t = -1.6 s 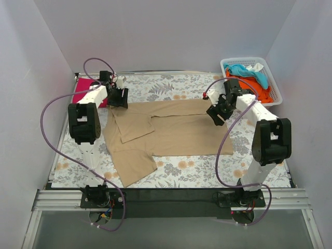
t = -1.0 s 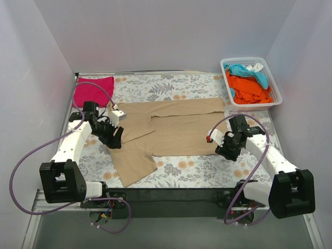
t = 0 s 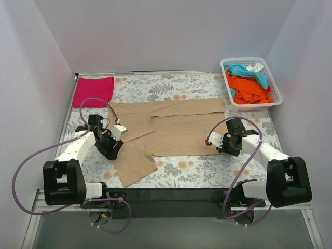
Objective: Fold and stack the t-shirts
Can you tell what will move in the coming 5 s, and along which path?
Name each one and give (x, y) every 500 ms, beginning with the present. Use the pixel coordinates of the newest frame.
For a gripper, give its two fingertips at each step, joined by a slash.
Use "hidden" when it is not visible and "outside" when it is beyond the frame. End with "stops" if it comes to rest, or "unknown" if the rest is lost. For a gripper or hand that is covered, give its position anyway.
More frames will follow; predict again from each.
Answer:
tan t-shirt: (161, 133) (161, 135) (161, 133) (162, 127) (163, 122) (163, 121) (163, 121) (163, 121) (163, 121) (163, 121) (165, 119)
robot's left gripper: (110, 152)/(116, 158) (111, 152)/(112, 153) (109, 153)/(110, 154) (109, 137)/(110, 138) (109, 124)/(110, 125) (112, 121)/(113, 122) (109, 117)/(115, 119) (127, 142)/(131, 147) (120, 145)/(125, 149) (123, 147)/(128, 152) (125, 140)/(126, 141)
robot's right gripper: (230, 153)/(231, 151) (231, 152)/(231, 151) (232, 149)/(233, 148) (232, 133)/(232, 132) (230, 119)/(230, 118) (226, 115)/(226, 114) (224, 115)/(227, 108) (219, 121)/(221, 117) (180, 131)/(181, 128) (187, 128)/(190, 124) (206, 120)/(210, 117)

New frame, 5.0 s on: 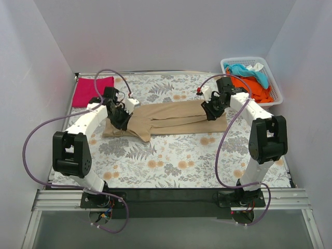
tan t-shirt: (165, 119) (165, 119) (165, 118) (165, 118) (165, 119) (165, 119) (171, 127) (177, 134) (177, 122) (175, 122) (172, 123)
robot's left gripper: (125, 129)/(127, 130) (124, 101)/(125, 102) (125, 93)/(127, 94) (127, 116)/(129, 118) (128, 115)/(132, 119) (127, 120)/(132, 121) (132, 123)/(137, 124) (135, 122)/(138, 122) (143, 92)/(151, 94) (142, 94)/(150, 94) (143, 109)/(150, 109)
robot's right gripper: (208, 120)/(211, 116) (208, 115)/(211, 111) (208, 115)/(212, 111) (208, 116)/(212, 111) (209, 117)/(212, 113) (212, 124)/(213, 123) (216, 151)/(217, 149) (226, 137)/(227, 136) (223, 133)/(224, 132) (213, 147)/(213, 146) (187, 169)/(187, 167)

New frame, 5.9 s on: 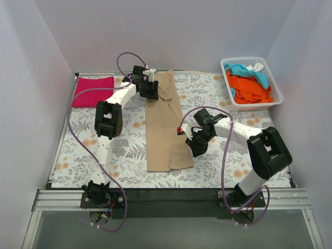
tan t-shirt: (165, 124) (165, 124) (165, 124) (165, 124) (165, 124) (165, 121) (164, 116) (164, 111) (163, 107) stops
robot's left gripper: (151, 98)/(158, 99) (143, 103)/(149, 108) (155, 158)/(156, 170) (157, 165)/(157, 173) (157, 167)/(157, 170) (154, 168)/(154, 170) (152, 146)/(152, 148) (151, 122)/(151, 124) (149, 110)/(150, 112) (148, 105)/(150, 109) (141, 100)/(145, 106)
robot's right gripper: (194, 157)/(194, 155) (192, 150)/(192, 141) (190, 170)/(188, 163) (189, 169)/(186, 163) (184, 165)/(184, 164) (185, 168)/(184, 167) (185, 150)/(185, 149) (181, 128)/(181, 127) (178, 114)/(177, 113) (177, 112)/(177, 107) (180, 107)/(181, 103)

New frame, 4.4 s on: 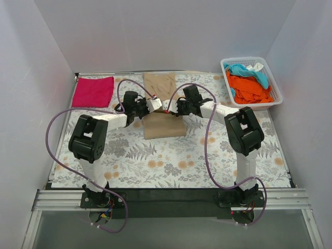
tan t-shirt: (163, 107) (163, 107) (163, 107) (163, 111) (164, 117) (164, 118) (164, 118) (164, 118) (164, 118) (165, 121) (166, 128)
robot's left gripper: (149, 107)/(150, 110) (142, 98)/(145, 104) (149, 128)/(152, 136) (153, 137)/(154, 142) (149, 152)/(150, 157) (148, 151)/(149, 159) (149, 150)/(150, 158) (151, 149)/(152, 154) (151, 146)/(152, 153) (151, 150)/(151, 152) (149, 157)/(149, 159)
robot's right gripper: (177, 112)/(177, 108) (181, 106)/(181, 100) (180, 126)/(180, 124) (181, 133)/(182, 131) (185, 153)/(186, 146) (189, 156)/(188, 149) (186, 153)/(185, 148) (185, 152)/(184, 146) (185, 153)/(184, 146) (183, 151)/(183, 150) (186, 156)/(186, 155)

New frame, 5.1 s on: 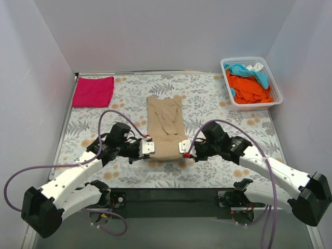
tan t-shirt: (166, 130) (166, 133) (166, 132) (165, 128) (165, 124) (165, 123) (165, 123) (165, 123) (165, 123) (165, 144) (165, 144)
robot's left gripper: (149, 156)/(149, 158) (148, 145)/(148, 147) (147, 123)/(148, 125) (149, 112)/(150, 114) (149, 108)/(150, 109) (146, 97)/(150, 100) (152, 109)/(156, 109) (151, 114)/(155, 114) (158, 123)/(161, 127) (155, 146)/(157, 151) (164, 125)/(165, 132)
robot's right gripper: (187, 156)/(187, 155) (188, 143)/(188, 142) (186, 124)/(186, 123) (185, 113)/(185, 112) (183, 109)/(183, 108) (185, 96)/(187, 92) (176, 108)/(177, 106) (178, 112)/(180, 109) (174, 106)/(176, 103) (178, 132)/(180, 129) (171, 120)/(173, 117)

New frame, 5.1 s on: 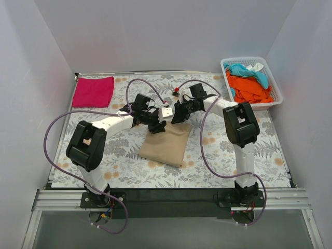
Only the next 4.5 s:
tan t-shirt: (165, 144) (165, 144) (165, 144) (165, 144) (165, 144) (166, 142) (166, 140) (166, 139) stops
robot's left gripper: (165, 125)/(166, 131) (169, 122)/(169, 129) (169, 129)/(169, 132) (169, 128)/(169, 133) (169, 130)/(169, 132) (170, 124)/(170, 126) (172, 119)/(172, 121) (171, 117)/(171, 119) (170, 118)/(170, 121) (163, 101)/(167, 105)
robot's right gripper: (171, 123)/(173, 121) (170, 124)/(173, 121) (170, 122)/(172, 119) (171, 125)/(173, 123) (171, 125)/(172, 123) (171, 125)/(172, 124) (170, 126)/(172, 124) (170, 127)/(171, 125) (172, 122)/(174, 119) (182, 102)/(185, 99)

